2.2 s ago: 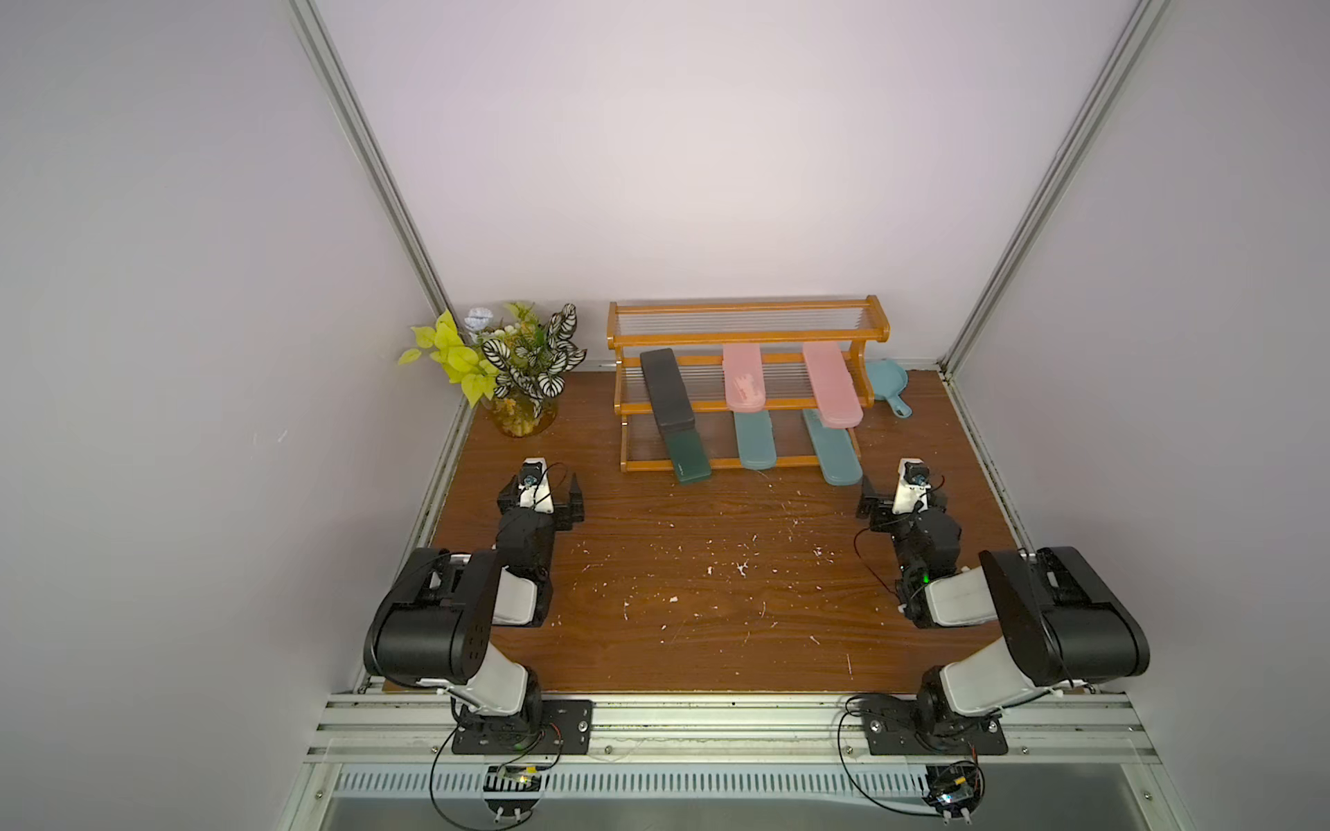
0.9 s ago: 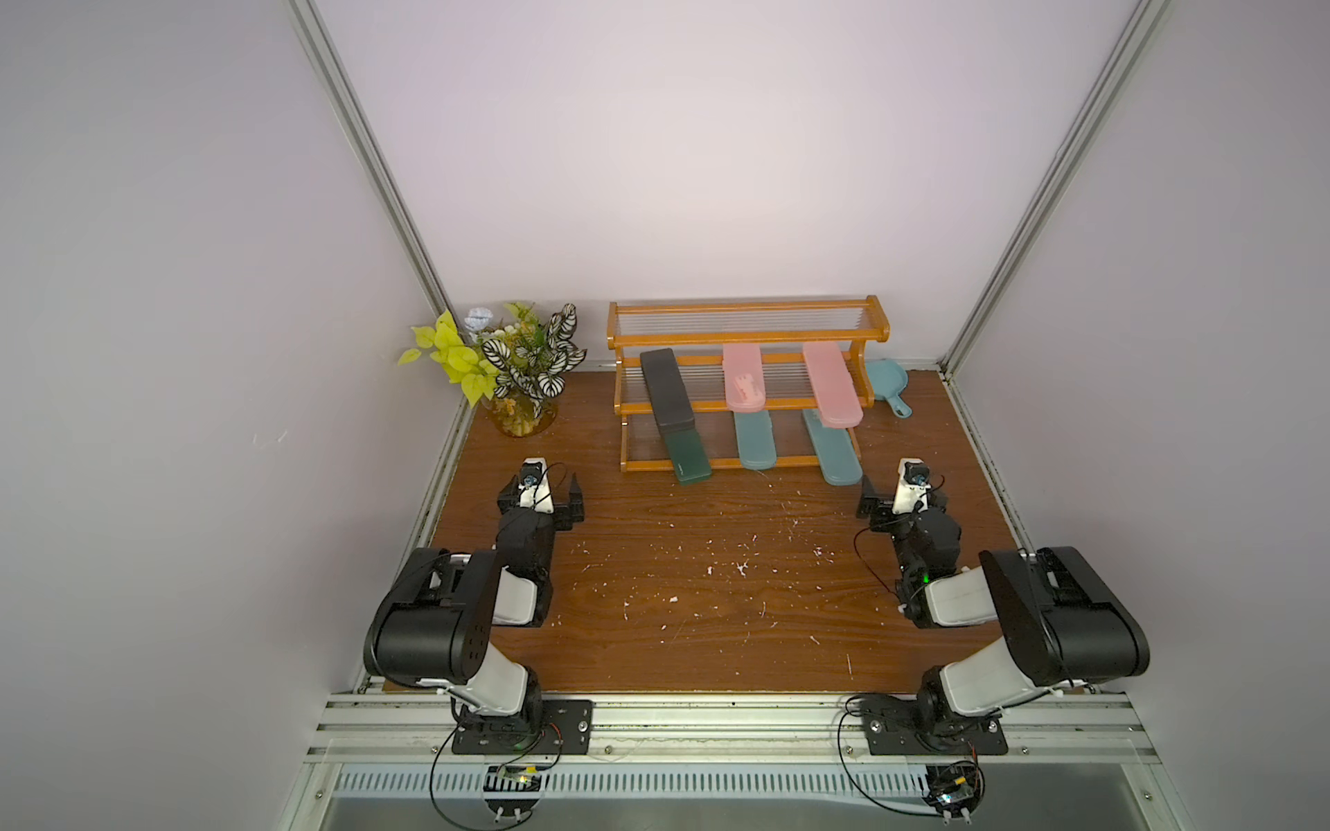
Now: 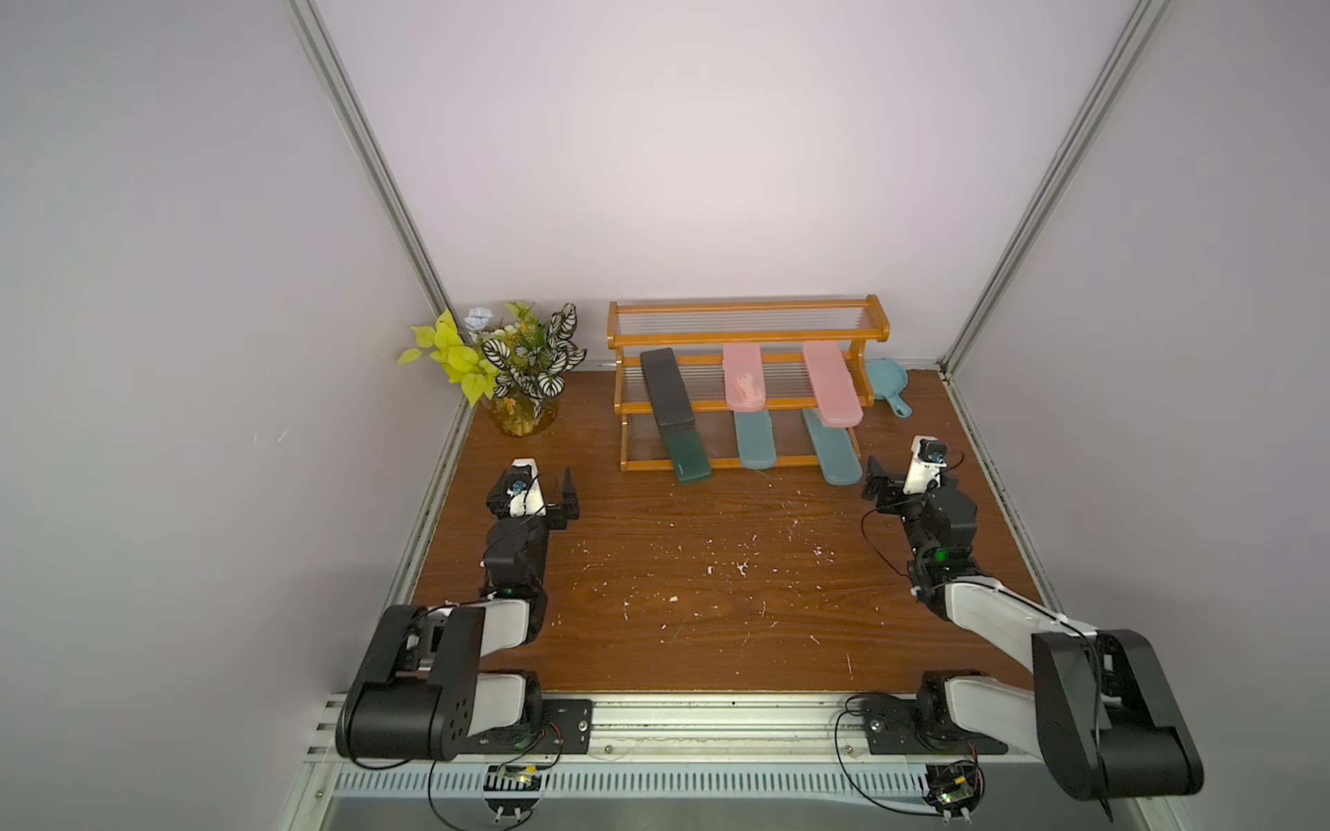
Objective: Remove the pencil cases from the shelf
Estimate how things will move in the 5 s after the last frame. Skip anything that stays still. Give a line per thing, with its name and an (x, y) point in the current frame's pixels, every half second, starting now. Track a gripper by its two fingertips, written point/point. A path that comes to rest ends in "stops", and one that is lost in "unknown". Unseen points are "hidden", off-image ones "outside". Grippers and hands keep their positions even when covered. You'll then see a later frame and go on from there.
pink pencil case: (831, 384) (831, 384) (831, 384) (831, 384) (831, 384) (831, 384) (831, 384) (830, 384) (827, 382) (822, 402) (815, 445)
robot's left gripper: (516, 473)/(568, 471) (500, 436)/(549, 420) (535, 458)/(579, 444) stops
robot's right gripper: (871, 458)/(922, 463) (868, 423)/(918, 430) (837, 389)/(878, 397) (826, 378)/(865, 389) (829, 381)/(869, 391) (815, 388)/(857, 393) (814, 394)/(858, 397) (813, 393)/(852, 393) (813, 390)/(851, 389) (812, 411)/(849, 408) (805, 471)/(844, 465)

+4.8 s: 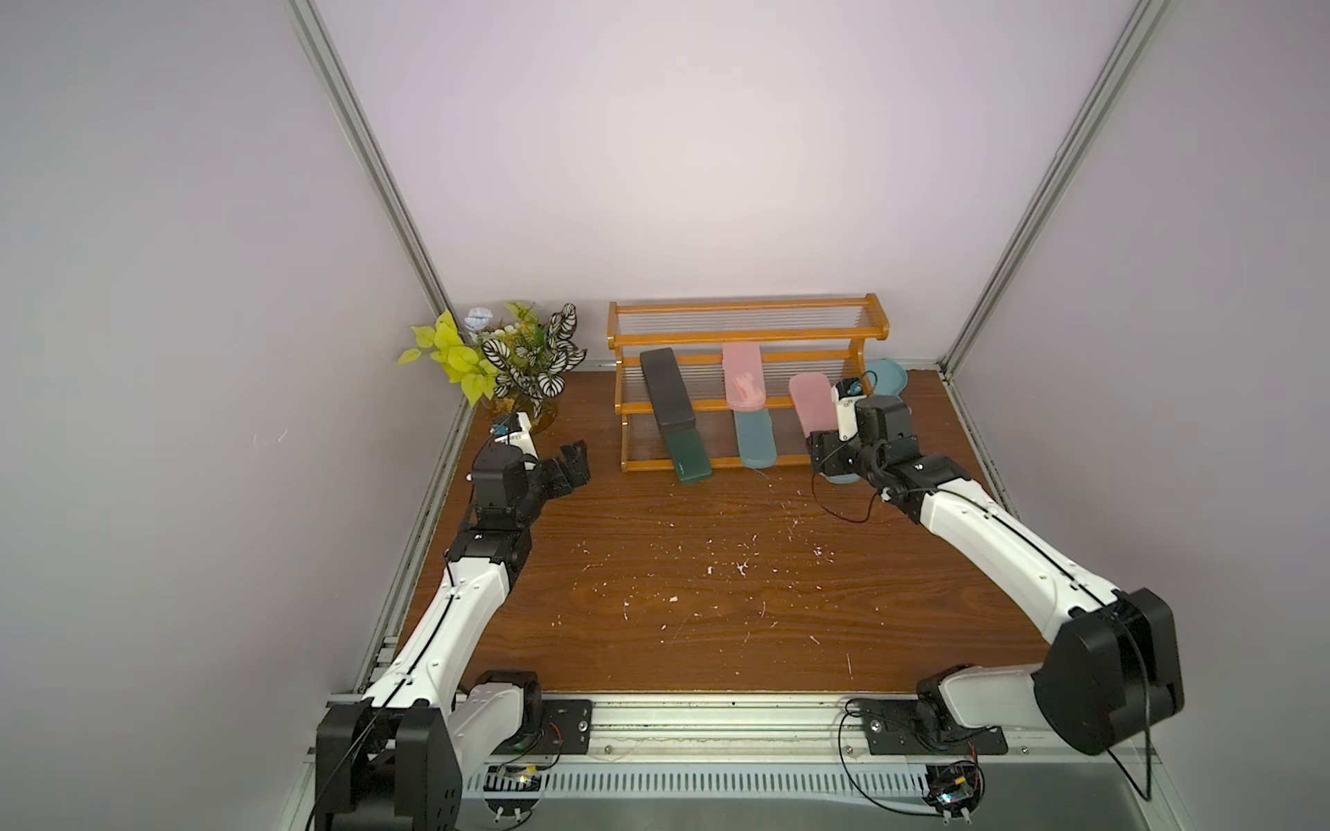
pink pencil case: (819, 418) (811, 486) (812, 536) (811, 540) (804, 545) stops
robot's left gripper: (539, 459)/(582, 444) (544, 473)/(584, 455) (562, 497)/(600, 480) (568, 502)/(606, 486) (570, 501)/(607, 486) (568, 499)/(607, 486) (571, 484)/(611, 474) stops
robot's right gripper: (810, 439)/(849, 435) (804, 514)/(843, 508) (804, 560)/(842, 556) (798, 562)/(836, 560) (788, 569)/(832, 568) (774, 535)/(821, 533) (759, 462)/(803, 462) (747, 418)/(788, 421) (738, 391)/(780, 395) (729, 383)/(772, 384) (720, 387)/(763, 383)

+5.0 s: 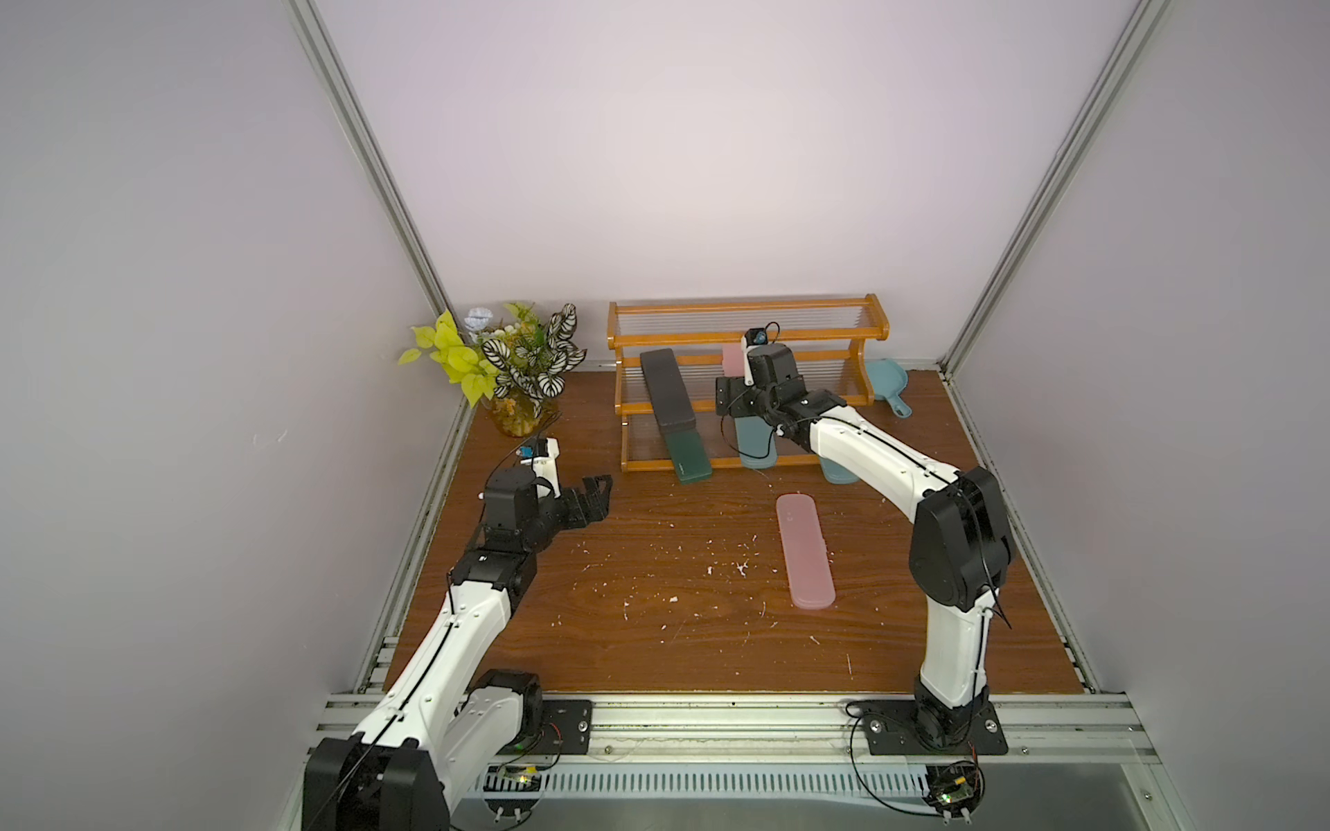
pink pencil case with label: (744, 376) (742, 380) (742, 380) (746, 382) (753, 402) (756, 447) (761, 500) (762, 531) (757, 543) (749, 548) (744, 549)
robot's left gripper: (570, 488)/(611, 480) (569, 489)/(611, 482) (569, 489)/(611, 482) (568, 489)/(610, 482) (567, 490)/(610, 482) (566, 488)/(608, 481) (566, 487)/(607, 476) (563, 491)/(601, 475) (564, 493)/(601, 474) (566, 496)/(603, 477) (562, 469)/(601, 452)
robot's right gripper: (720, 387)/(763, 384) (726, 394)/(767, 388) (729, 397)/(766, 392) (734, 403)/(771, 398) (748, 434)/(786, 425) (753, 486)/(792, 474) (760, 546)/(798, 532) (760, 572)/(798, 561) (752, 587)/(790, 578) (736, 591)/(779, 583) (734, 580)/(785, 572)

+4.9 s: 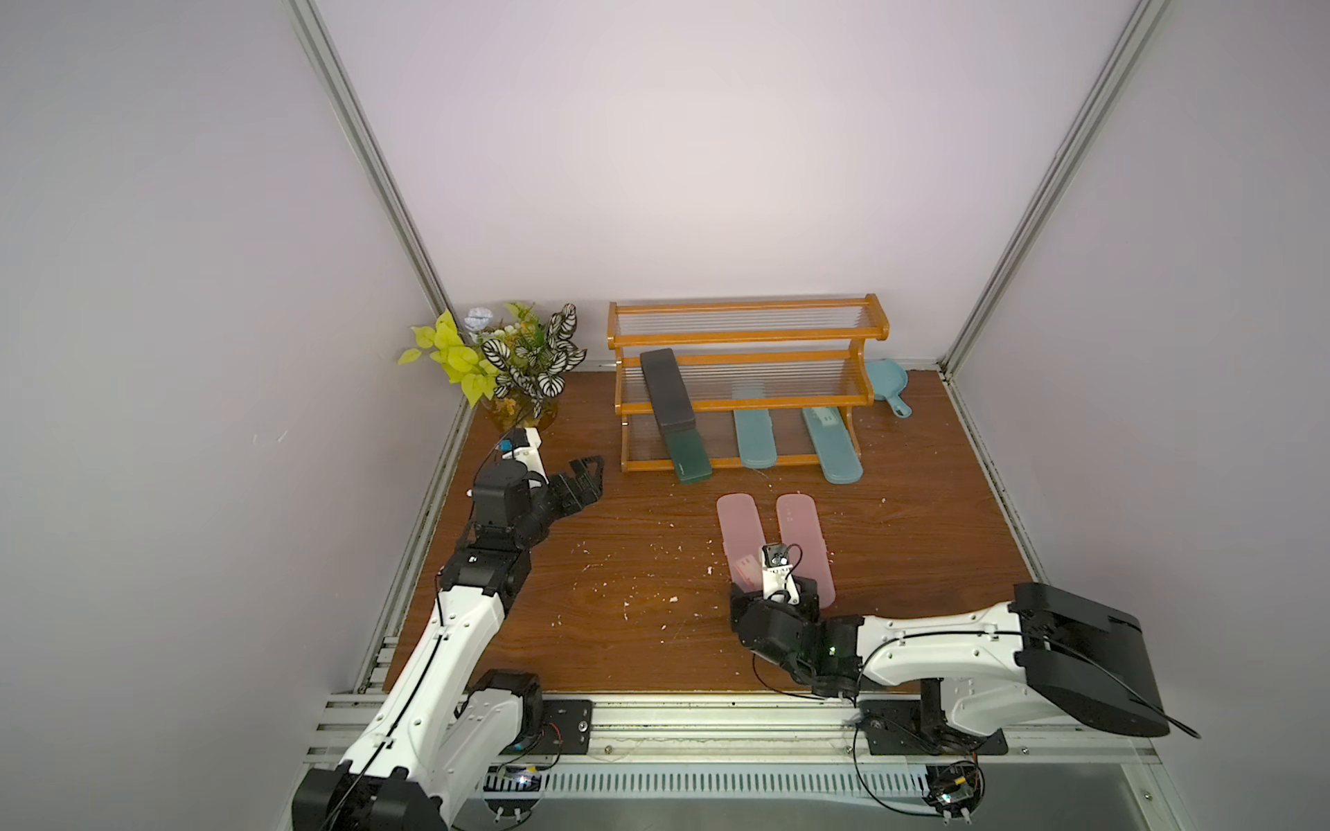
black pencil case: (667, 388) (667, 388) (667, 388) (667, 388) (667, 388) (667, 388) (665, 393) (659, 411) (652, 429) (651, 463) (665, 516)
robot's left gripper: (563, 478)/(602, 461) (586, 446)/(630, 430) (632, 418)/(678, 404) (649, 402)/(695, 389) (650, 412)/(698, 402) (654, 408)/(695, 402) (658, 408)/(691, 405) (655, 414)/(685, 411) (635, 443)/(667, 441) (634, 487)/(667, 486) (644, 538)/(676, 537)
robot's right gripper: (735, 588)/(785, 578) (760, 544)/(810, 545) (782, 513)/(832, 518) (798, 508)/(848, 516) (804, 510)/(855, 518) (805, 509)/(856, 517) (802, 507)/(853, 515) (802, 505)/(853, 512) stops

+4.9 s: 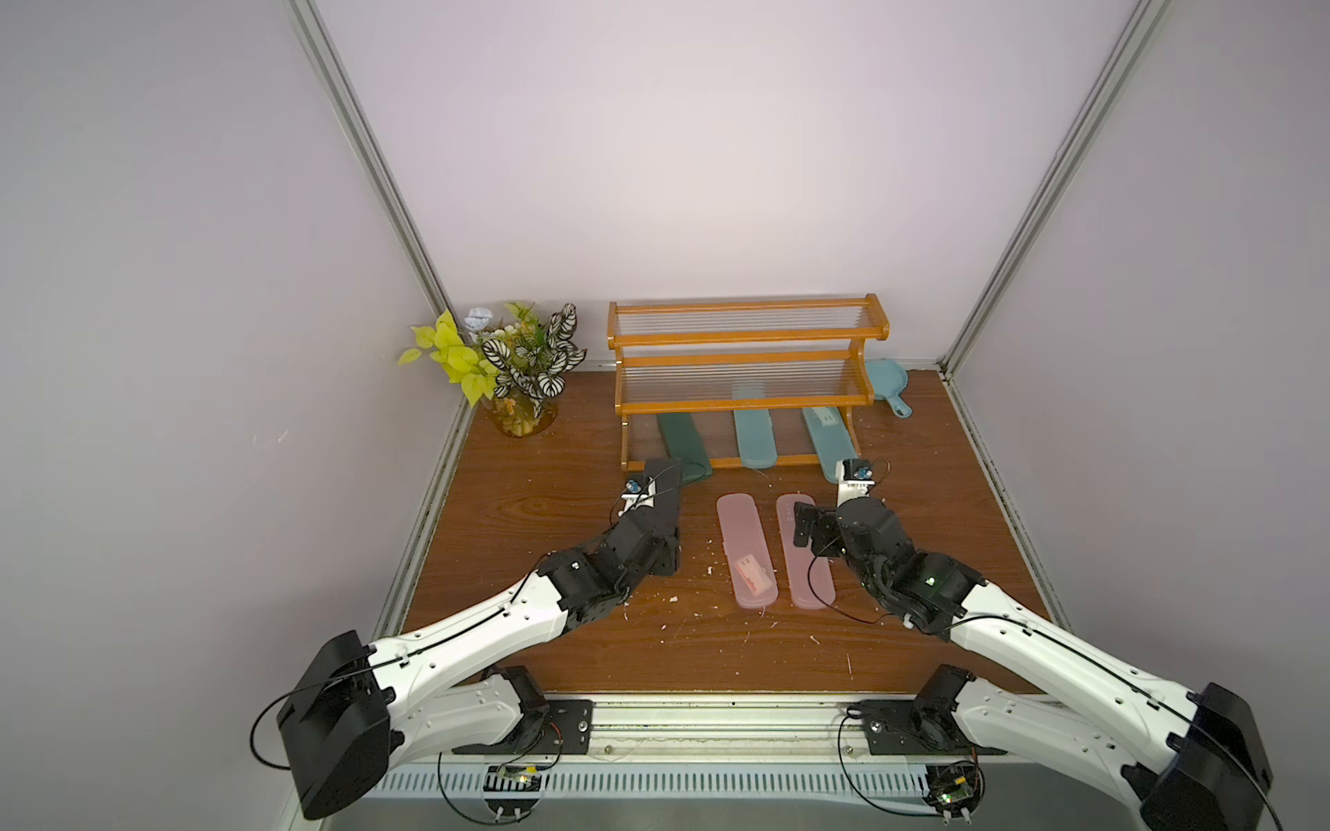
black pencil case: (661, 511) (679, 534) (691, 551) (699, 555) stops
robot's left gripper: (645, 530)/(677, 530) (663, 554)/(694, 555) (676, 572)/(707, 573) (688, 579)/(720, 580) (688, 578)/(731, 579) (671, 529)/(724, 522) (646, 474)/(695, 462) (665, 474)/(711, 464) (671, 468)/(715, 459) (676, 474)/(716, 467) (682, 472)/(715, 467)
robot's right gripper: (797, 505)/(849, 506) (802, 506)/(855, 506) (812, 507)/(864, 505) (816, 515)/(869, 511) (821, 517)/(874, 514) (814, 529)/(864, 524) (801, 534)/(850, 534) (819, 526)/(868, 530) (822, 529)/(873, 532) stops

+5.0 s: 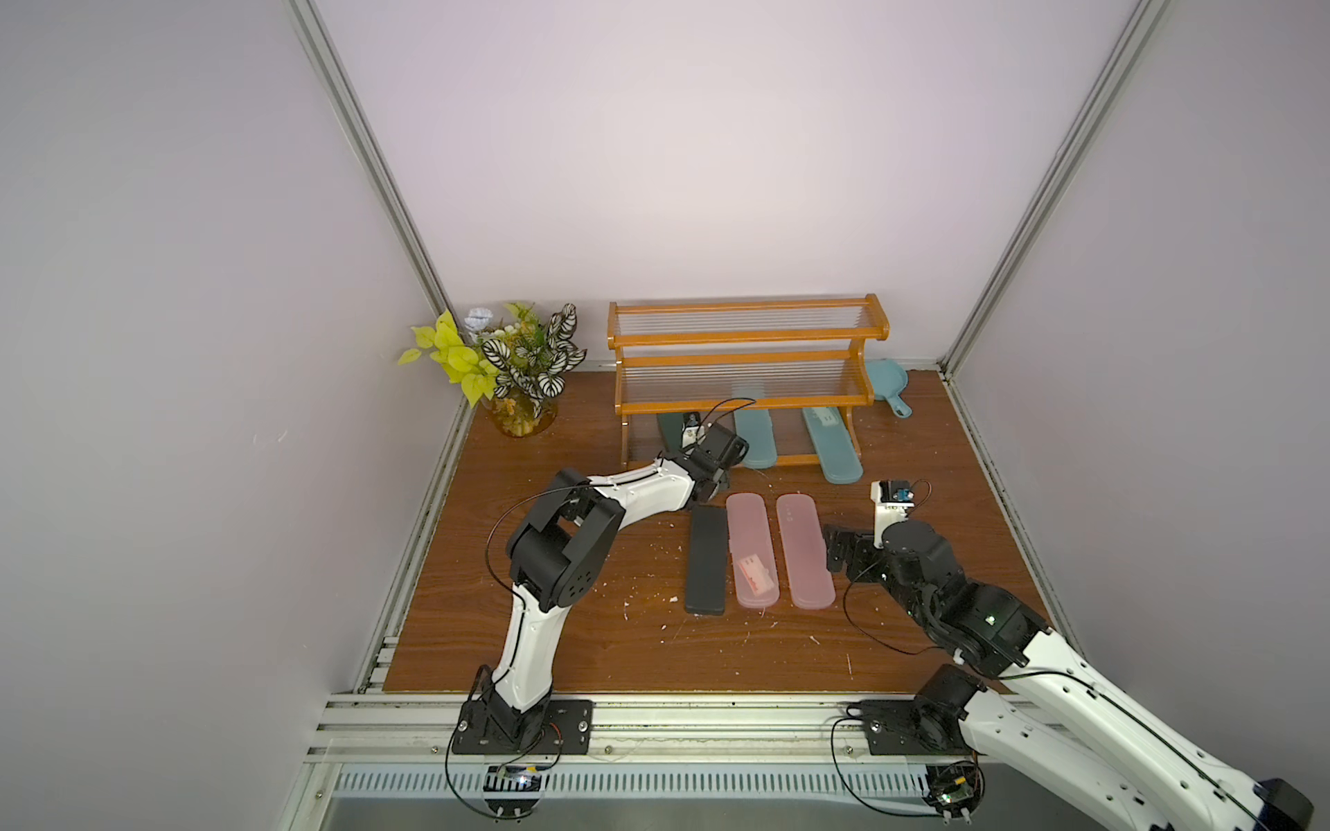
dark green pencil case: (684, 445) (685, 446) (682, 452) (670, 469) (663, 502) (655, 531) (656, 546) stops
robot's left gripper: (682, 472)/(715, 467) (684, 471)/(712, 467) (682, 480)/(709, 477) (668, 499)/(697, 497) (656, 535)/(686, 536) (642, 567)/(672, 568) (644, 583)/(673, 586) (646, 589)/(675, 593) (637, 592)/(682, 595) (624, 574)/(675, 573) (617, 555)/(669, 553)
robot's right gripper: (826, 526)/(879, 527) (828, 525)/(881, 526) (830, 524)/(884, 525) (833, 522)/(886, 524) (832, 523)/(885, 524) (832, 523)/(885, 525) (831, 525)/(883, 526) (832, 525)/(884, 525) (825, 528)/(877, 528) (782, 513)/(825, 511) (771, 487)/(809, 489)

